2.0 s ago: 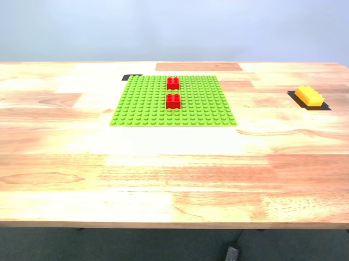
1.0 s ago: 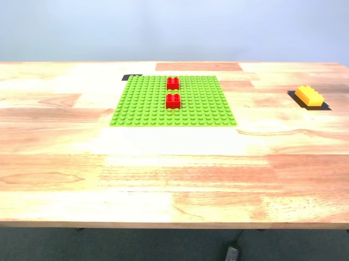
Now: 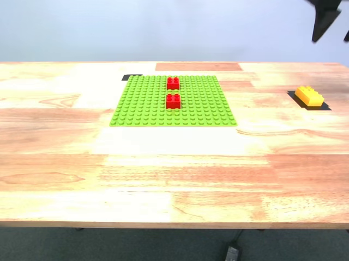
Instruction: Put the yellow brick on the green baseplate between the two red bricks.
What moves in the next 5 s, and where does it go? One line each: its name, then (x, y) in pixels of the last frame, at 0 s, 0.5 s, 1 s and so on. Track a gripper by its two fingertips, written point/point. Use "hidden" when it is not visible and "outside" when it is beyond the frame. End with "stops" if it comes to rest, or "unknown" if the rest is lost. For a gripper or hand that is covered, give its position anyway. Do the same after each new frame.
yellow brick: (309, 96) (309, 96) (309, 96) (309, 96) (301, 59) (242, 33) (196, 50) (178, 77) (173, 89) stops
right gripper: (314, 42)/(345, 41) (305, 81)/(332, 80) (295, 98)/(321, 96) (296, 99)/(315, 94) (290, 62)/(306, 56) (234, 38)/(246, 32) (190, 57)/(195, 50) (173, 84)/(175, 76) (170, 96)/(171, 87) stops

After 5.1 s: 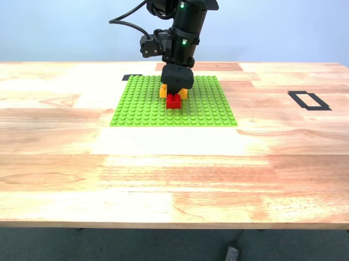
right gripper: (170, 98)/(171, 89) (168, 83)/(169, 77) (171, 81)/(171, 78) (174, 86)/(174, 84) (173, 88)/(173, 86) (172, 89)/(173, 87) (182, 57)/(183, 55) outside outside outside outside

